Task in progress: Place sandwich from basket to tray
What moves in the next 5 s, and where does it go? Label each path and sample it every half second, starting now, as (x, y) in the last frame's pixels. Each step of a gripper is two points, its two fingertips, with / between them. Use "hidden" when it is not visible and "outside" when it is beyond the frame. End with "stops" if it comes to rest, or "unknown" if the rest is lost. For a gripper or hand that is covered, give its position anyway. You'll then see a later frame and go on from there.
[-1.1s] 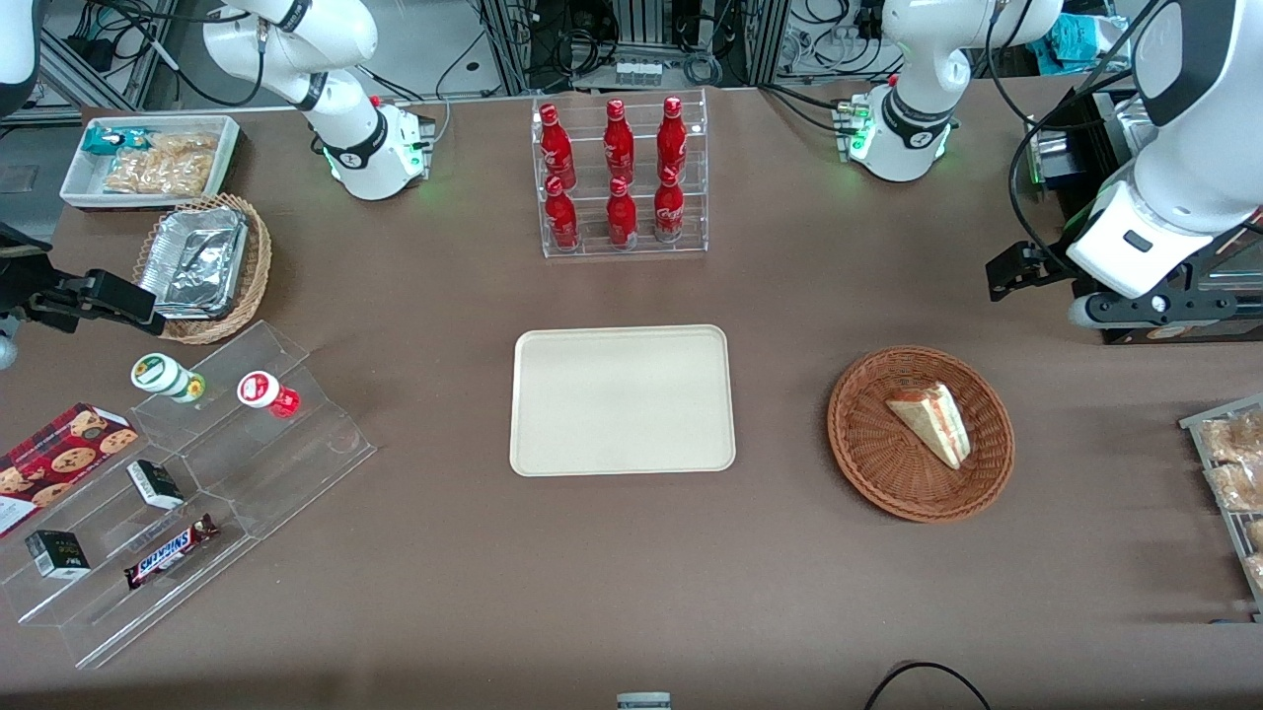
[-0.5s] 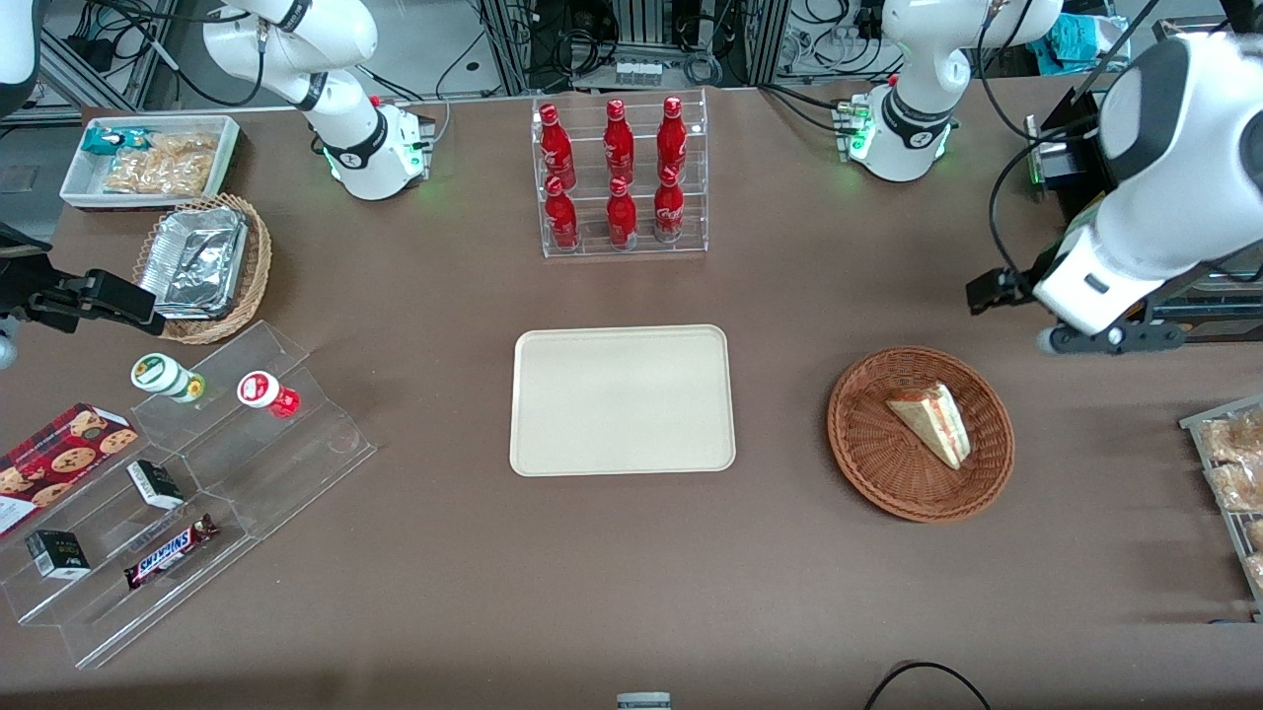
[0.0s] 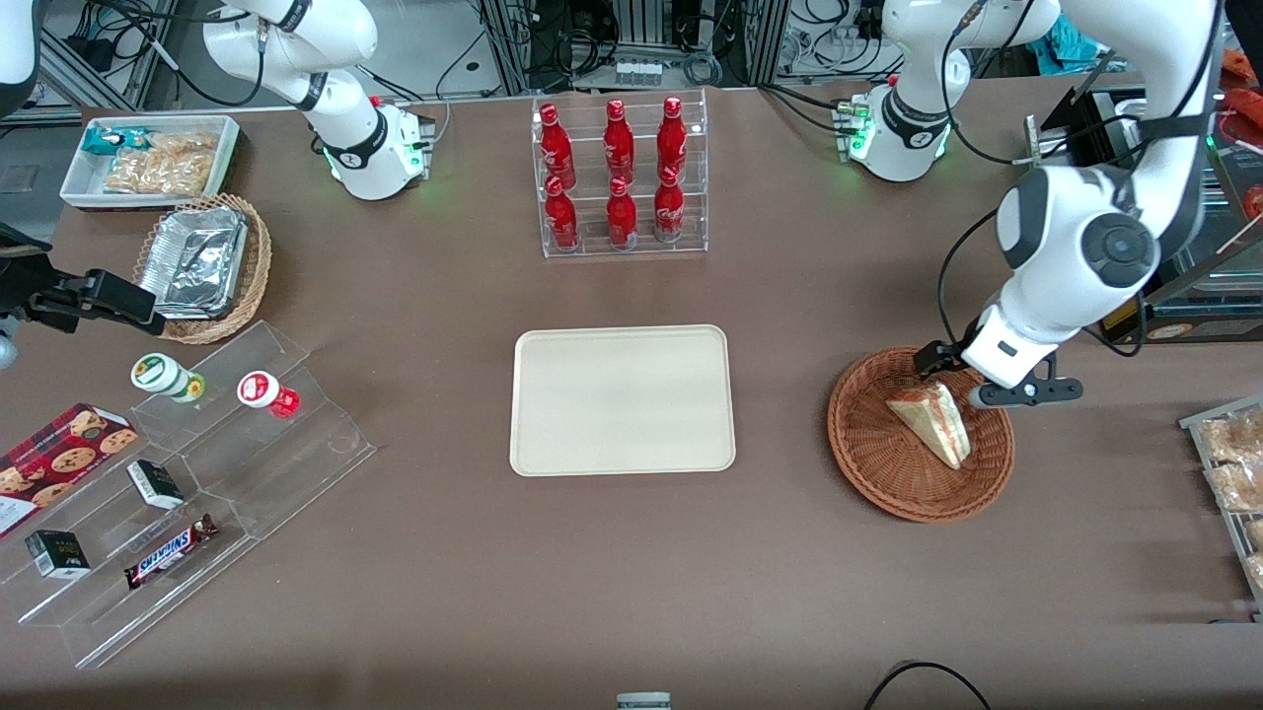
triangular sandwich: (933, 422) (933, 422) (933, 422) (933, 418) (881, 415) (767, 415) (664, 400) (620, 385) stops
gripper: (925, 376)/(983, 371) (920, 403)/(963, 375) (911, 421)/(942, 386) (921, 409)/(936, 395) (895, 392)/(903, 389) (762, 386)/(770, 385) (660, 372)/(668, 372) (619, 359)/(626, 359) (616, 365)/(629, 364) (601, 372)/(638, 368) (642, 366)/(700, 353)

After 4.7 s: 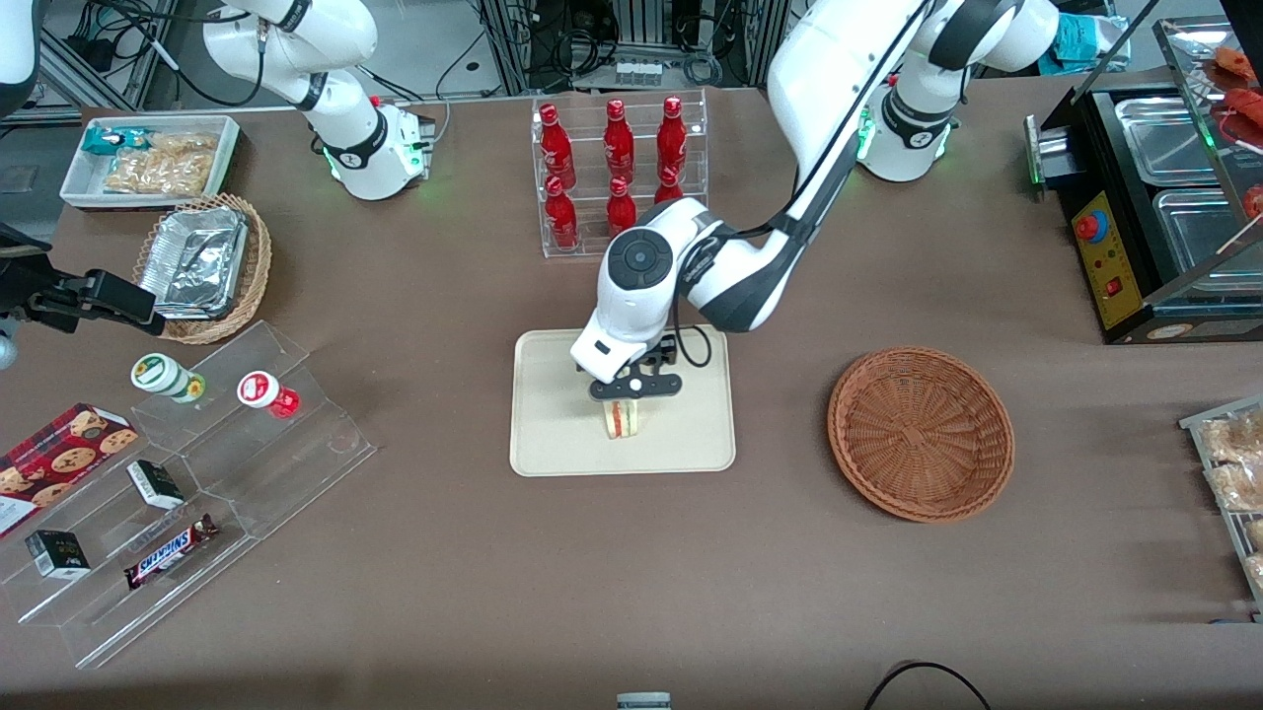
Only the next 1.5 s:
gripper: (598, 374)/(648, 369) (679, 370)/(738, 352) (783, 385)/(843, 369) (895, 340)/(962, 334)

